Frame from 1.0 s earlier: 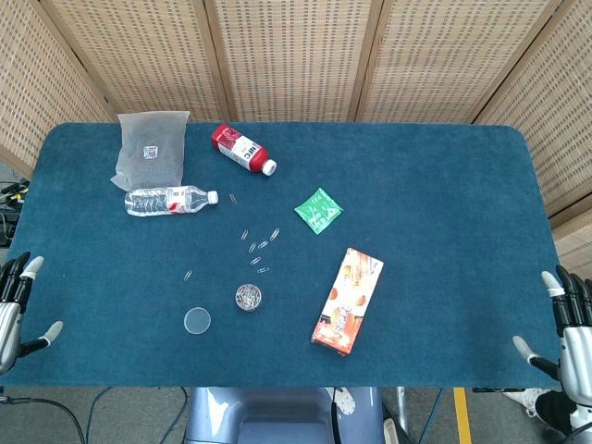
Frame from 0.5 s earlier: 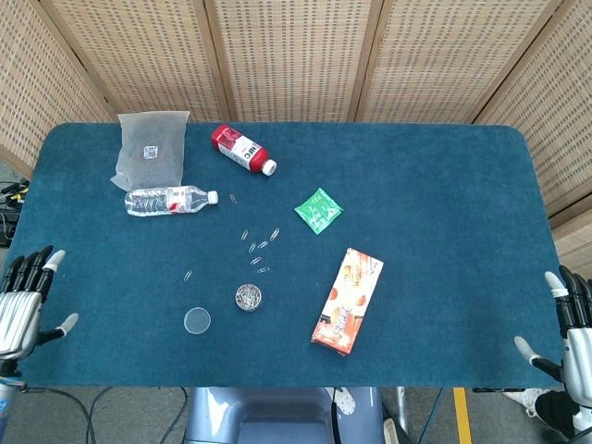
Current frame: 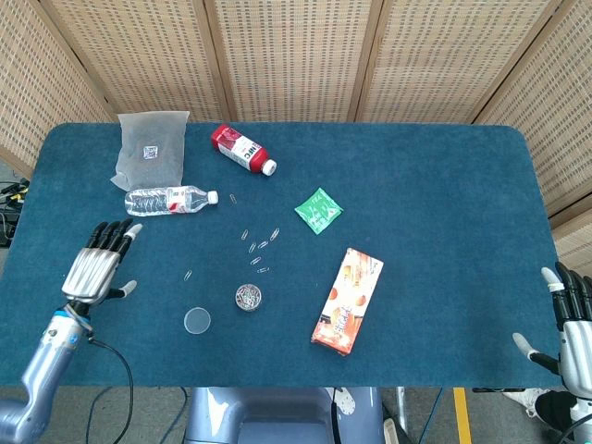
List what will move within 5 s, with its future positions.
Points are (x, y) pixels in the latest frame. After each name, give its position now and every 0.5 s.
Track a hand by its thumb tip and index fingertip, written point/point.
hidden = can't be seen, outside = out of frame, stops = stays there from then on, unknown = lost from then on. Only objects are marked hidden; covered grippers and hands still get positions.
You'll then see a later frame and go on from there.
silver paper clip: (188, 275) (188, 275) (188, 275) (188, 275) (188, 275) (188, 275) (188, 275) (188, 277) (189, 273) (209, 276) (248, 296)
left robot hand: (134, 283)/(141, 226) (166, 277)/(177, 247) (172, 282)/(183, 256) (179, 285)/(188, 264) (180, 285)/(188, 269) (183, 282)/(190, 267) (185, 282)/(190, 269) (184, 281)/(187, 274) (185, 276)/(185, 272) (205, 279)/(205, 275) (244, 298)/(245, 294)

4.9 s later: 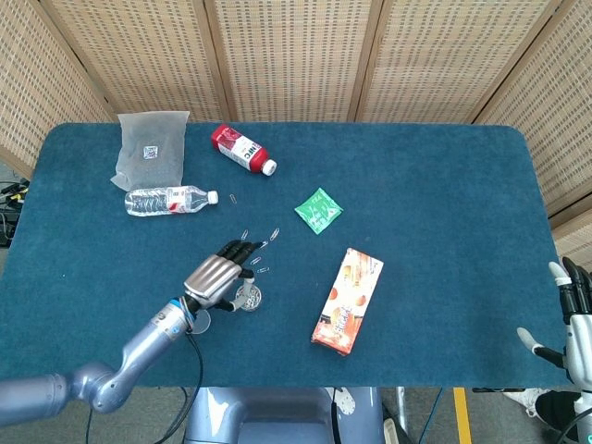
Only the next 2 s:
left robot hand: (245, 298)/(246, 294) (240, 297)/(240, 293) (237, 296)/(238, 292) (231, 303)/(253, 249) (206, 286)/(224, 222)

